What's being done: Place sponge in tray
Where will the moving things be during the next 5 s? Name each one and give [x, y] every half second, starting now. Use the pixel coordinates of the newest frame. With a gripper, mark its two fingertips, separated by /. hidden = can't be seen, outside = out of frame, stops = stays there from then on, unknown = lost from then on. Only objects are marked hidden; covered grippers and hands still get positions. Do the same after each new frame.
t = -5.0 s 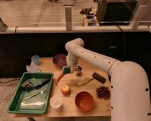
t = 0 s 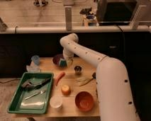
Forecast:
green and blue sponge: [63, 63] [62, 62] [62, 61] [62, 61] [60, 63] [55, 63] [52, 63] [51, 62] [50, 62] [49, 67] [47, 73]
robot's right gripper: [67, 65]/[66, 62] [67, 66]/[64, 60] [68, 66]/[65, 59] [67, 65]/[65, 60] [64, 64]/[64, 63] [59, 64]/[59, 63] [54, 63]/[54, 62] [53, 63]/[53, 62] [53, 63]/[53, 62] [53, 63]/[53, 62] [52, 71]/[51, 70]

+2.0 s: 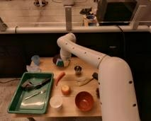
green and blue sponge: [60, 63] [55, 63] [52, 63] [51, 62] [50, 62] [49, 67] [47, 73] [44, 76] [40, 82] [36, 87] [33, 91]
robot's right gripper: [64, 64]/[64, 63] [59, 64]/[59, 63] [54, 63]/[54, 62] [53, 63]/[53, 62] [53, 63]/[53, 62] [53, 63]/[53, 62] [52, 71]/[51, 70] [47, 76]/[47, 75] [45, 80]/[44, 80] [40, 86]/[39, 85] [37, 91]/[35, 90]

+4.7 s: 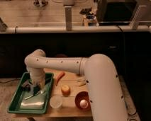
green and blue sponge: [35, 90] [32, 93] [31, 96] [33, 99] [36, 103] stops
robot's right gripper: [38, 88]/[37, 87] [38, 93]/[32, 91] [42, 94]/[26, 91] [42, 94]/[26, 90] [43, 93]/[27, 89] stops

